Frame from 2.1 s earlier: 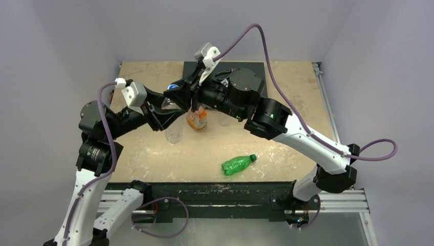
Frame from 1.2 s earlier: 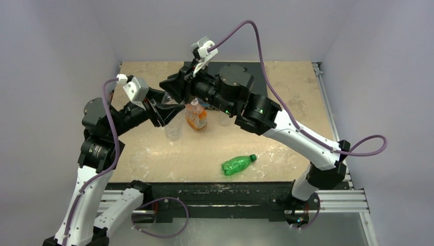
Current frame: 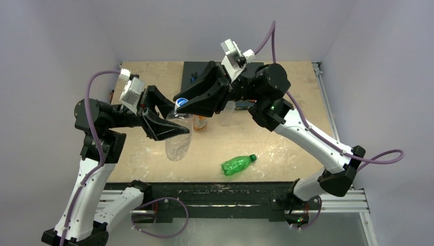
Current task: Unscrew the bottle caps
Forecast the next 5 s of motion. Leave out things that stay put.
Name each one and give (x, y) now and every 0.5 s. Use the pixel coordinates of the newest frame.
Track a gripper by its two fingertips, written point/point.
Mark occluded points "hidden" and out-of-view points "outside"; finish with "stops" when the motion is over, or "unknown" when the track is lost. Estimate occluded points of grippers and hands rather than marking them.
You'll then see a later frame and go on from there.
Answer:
large clear plastic bottle: (179, 133) (176, 123) (168, 108) (167, 108) (168, 108) (174, 117) (176, 133) (173, 124) (170, 115) (167, 107) (167, 107)
blue and white bottle cap: (182, 103) (177, 93) hidden hidden hidden (175, 87) (179, 106) hidden hidden hidden (170, 78)
robot's left gripper: (190, 115)/(189, 127) (187, 105)/(188, 117) (173, 86)/(181, 96) (172, 86)/(180, 95) (172, 87)/(180, 96) (184, 97)/(188, 108) (189, 118)/(187, 131) (187, 108)/(188, 120) (173, 87)/(181, 96) stops
robot's right gripper: (178, 111)/(174, 102) (174, 95)/(176, 76) (157, 76)/(170, 67) (157, 78)/(167, 71) (159, 77)/(166, 72) (168, 89)/(172, 82) (178, 117)/(173, 108) (176, 101)/(176, 80) (155, 78)/(170, 67) (161, 75)/(168, 71) (160, 79)/(167, 75)

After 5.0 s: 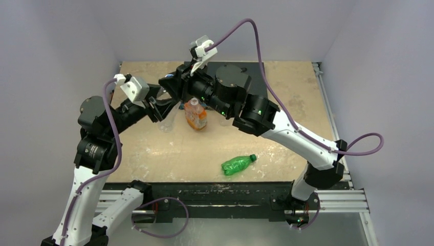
large clear plastic bottle: (167, 107) (167, 107) (170, 119) (173, 130) (175, 128) (168, 110) (168, 109) (168, 108) (172, 114) (178, 124) (175, 116)
blue and white bottle cap: (170, 78) hidden hidden hidden (179, 102) (170, 86) hidden hidden hidden (181, 95) (177, 88)
robot's left gripper: (172, 87)/(180, 97) (172, 88)/(180, 97) (174, 90)/(181, 99) (188, 114)/(188, 127) (186, 111)/(187, 124) (175, 91)/(182, 101) (173, 89)/(181, 99) (174, 89)/(181, 98) (176, 90)/(183, 99) (189, 107)/(190, 120) (187, 103)/(190, 115)
robot's right gripper: (160, 80)/(167, 75) (160, 79)/(167, 74) (161, 80)/(168, 75) (174, 111)/(172, 102) (176, 102)/(176, 78) (159, 75)/(178, 60) (159, 78)/(173, 69) (160, 79)/(170, 72) (164, 76)/(170, 71) (175, 99)/(175, 90) (179, 85)/(188, 62)

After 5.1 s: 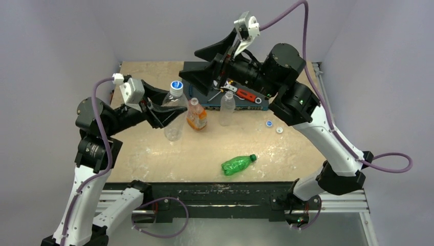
large clear plastic bottle: (174, 113) (172, 111) (170, 108) (172, 112) (176, 122) (176, 119) (172, 109) (170, 107) (171, 108) (175, 116) (179, 124)
blue and white bottle cap: (176, 86) (175, 82) (173, 78) (175, 83) (178, 94) hidden hidden (172, 77) (172, 78) (176, 86) (182, 95)
robot's left gripper: (182, 95)/(187, 105) (174, 88)/(182, 97) (174, 88)/(182, 97) (175, 88)/(182, 97) (187, 102)/(189, 114) (186, 103)/(189, 115) (175, 89)/(182, 97) (173, 88)/(181, 96) (173, 90)/(181, 97) (185, 98)/(189, 108) (191, 110)/(191, 122)
robot's right gripper: (179, 72)/(194, 53) (163, 78)/(174, 70) (164, 78)/(172, 73) (165, 79)/(172, 75) (172, 98)/(173, 90) (171, 107)/(174, 78) (165, 79)/(183, 65) (166, 78)/(178, 71) (166, 78)/(170, 76) (175, 86)/(177, 81) (182, 102)/(181, 89)

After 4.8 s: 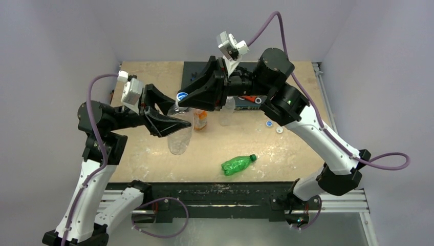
large clear plastic bottle: (180, 126) (178, 118) (174, 112) (173, 111) (173, 111) (179, 122) (178, 126) (173, 113) (175, 111) (176, 117) (179, 119)
blue and white bottle cap: (182, 97) (182, 89) hidden hidden hidden hidden (184, 99) (177, 89) (180, 87) (184, 95) (189, 96)
robot's left gripper: (190, 109)/(190, 121) (186, 100)/(190, 110) (179, 91)/(185, 99) (178, 90)/(185, 98) (177, 91)/(184, 99) (190, 109)/(191, 120) (189, 110)/(191, 122) (179, 95)/(185, 105) (180, 95)/(187, 104) (182, 102)/(187, 112) (187, 103)/(192, 113)
robot's right gripper: (180, 100)/(179, 93) (178, 80)/(192, 61) (165, 76)/(181, 66) (165, 75)/(177, 68) (165, 78)/(171, 74) (175, 100)/(177, 93) (183, 103)/(186, 81) (167, 78)/(185, 62) (197, 31)/(221, 22) (217, 101)/(235, 98) (198, 66)/(221, 61)

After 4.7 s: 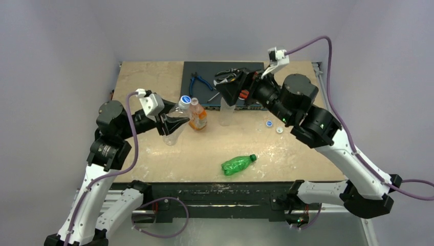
large clear plastic bottle: (177, 122) (182, 116) (181, 115) (180, 114) (181, 115) (183, 125) (182, 129) (179, 117) (176, 109) stops
blue and white bottle cap: (185, 101) (193, 91) hidden hidden hidden (189, 98) (190, 103) hidden hidden hidden (181, 80)
robot's left gripper: (184, 107)/(189, 117) (190, 101)/(194, 110) (188, 101)/(193, 110) (188, 99)/(193, 108) (187, 98)/(192, 106) (195, 111)/(195, 122) (195, 120)/(192, 132) (189, 98)/(192, 109) (183, 91)/(189, 101) stops
robot's right gripper: (217, 85)/(237, 79) (177, 80)/(200, 73) (181, 78)/(201, 71) (177, 84)/(190, 79) (178, 86)/(184, 83) (182, 102)/(185, 96) (183, 113)/(184, 104) (181, 79)/(200, 65) (175, 80)/(186, 74) stops

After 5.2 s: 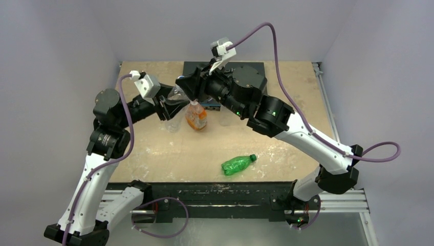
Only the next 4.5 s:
large clear plastic bottle: (176, 107) (182, 124) (180, 128) (176, 114) (174, 110) (173, 106) (172, 105) (175, 110) (178, 122) (176, 127)
blue and white bottle cap: (181, 80) (188, 99) (191, 108) hidden hidden (178, 77) (177, 76) (179, 82) (184, 93) hidden
robot's left gripper: (183, 90)/(189, 100) (193, 110)/(193, 122) (193, 119)/(192, 131) (183, 95)/(189, 105) (179, 88)/(186, 98) (179, 88)/(186, 97) (179, 87)/(186, 96) (181, 90)/(187, 99) (191, 113)/(191, 125) (188, 114)/(189, 126)
robot's right gripper: (177, 80)/(183, 76) (185, 102)/(188, 94) (188, 111)/(191, 95) (164, 83)/(182, 71) (172, 75)/(182, 70) (170, 77)/(182, 71) (170, 77)/(179, 73) (171, 80)/(176, 75) (183, 101)/(182, 92) (228, 67)/(234, 65)

